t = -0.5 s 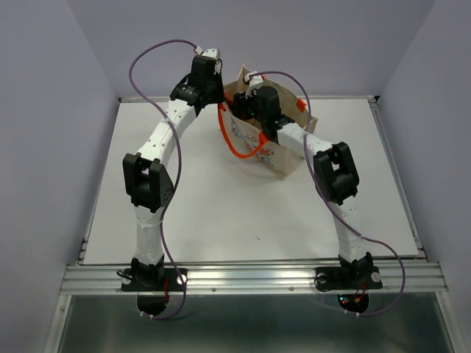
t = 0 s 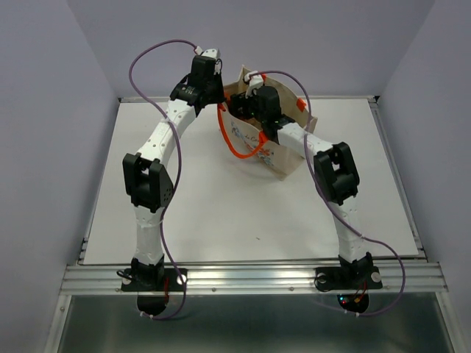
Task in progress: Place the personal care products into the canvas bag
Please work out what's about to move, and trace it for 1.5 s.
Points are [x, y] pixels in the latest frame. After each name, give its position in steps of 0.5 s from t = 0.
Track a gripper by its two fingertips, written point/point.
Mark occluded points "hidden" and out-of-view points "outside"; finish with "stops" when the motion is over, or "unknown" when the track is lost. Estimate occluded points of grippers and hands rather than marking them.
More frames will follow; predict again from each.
robot's left gripper: [221, 96]/[222, 96] [218, 94]/[224, 93] [195, 74]/[222, 71] [153, 117]/[178, 107]
robot's right gripper: [230, 108]/[248, 100] [232, 99]/[254, 91] [300, 52]/[330, 56] [353, 129]/[378, 144]

